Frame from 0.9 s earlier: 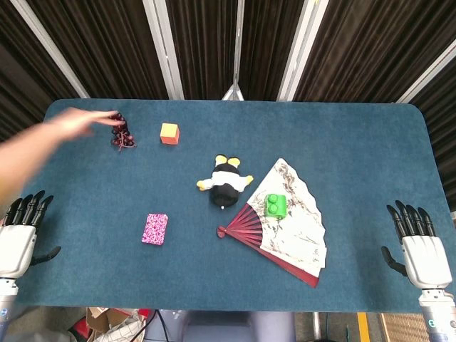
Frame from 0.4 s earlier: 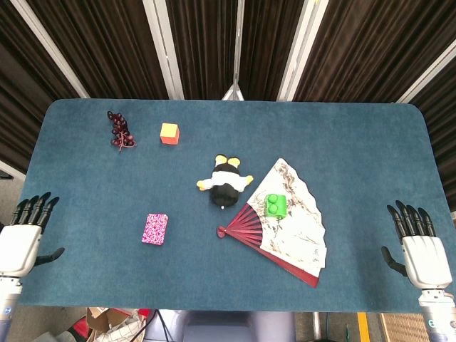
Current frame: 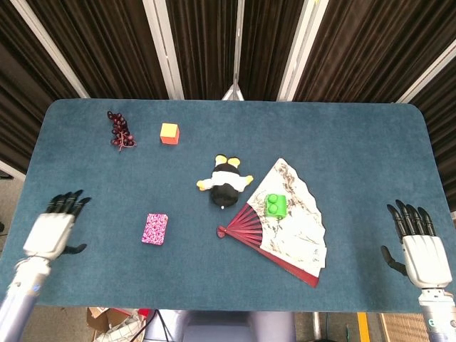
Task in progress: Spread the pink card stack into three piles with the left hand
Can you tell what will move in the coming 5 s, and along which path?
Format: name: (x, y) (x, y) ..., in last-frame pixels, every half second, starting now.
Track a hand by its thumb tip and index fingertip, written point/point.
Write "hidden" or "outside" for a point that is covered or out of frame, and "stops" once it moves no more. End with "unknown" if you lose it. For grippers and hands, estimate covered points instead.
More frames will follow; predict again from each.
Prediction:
pink patterned card pile: (155, 229) (155, 229) (155, 229) (155, 226) (127, 224) (114, 226) stops
pink patterned card pile: (155, 229) (155, 229) (155, 229) (155, 229) (155, 229) (155, 229) (155, 229) (155, 229) (156, 228) (163, 228) (178, 228)
left robot hand: (86, 245)/(90, 198) (131, 247)/(141, 203) (152, 247)/(163, 210) (153, 244)/(164, 208) (127, 242)/(136, 207) (115, 245)/(122, 205) (131, 246)/(139, 206) (146, 246)/(155, 208) (152, 245)/(161, 210) (160, 245)/(169, 210) (174, 248)/(183, 208)

